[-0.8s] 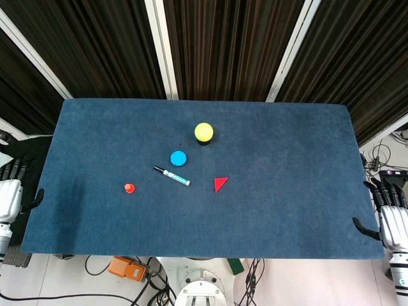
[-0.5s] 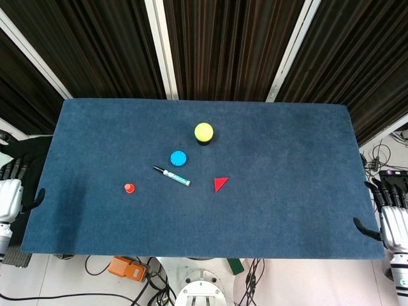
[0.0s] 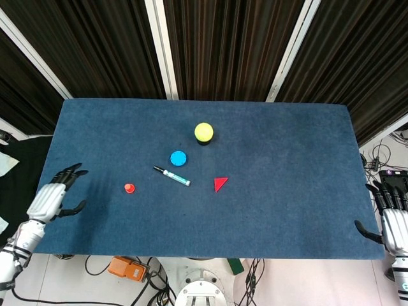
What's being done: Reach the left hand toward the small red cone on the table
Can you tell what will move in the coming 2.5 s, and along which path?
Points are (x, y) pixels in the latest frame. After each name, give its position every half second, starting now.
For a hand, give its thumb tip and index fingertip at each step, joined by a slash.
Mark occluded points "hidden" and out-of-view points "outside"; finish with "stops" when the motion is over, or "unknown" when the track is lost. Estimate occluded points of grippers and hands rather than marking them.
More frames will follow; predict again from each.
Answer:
left robot hand: (85, 201)/(87, 171) (108, 195)/(113, 172) (123, 192)/(128, 176) (126, 193)/(132, 180) (127, 193)/(131, 183) (127, 193)/(130, 184)

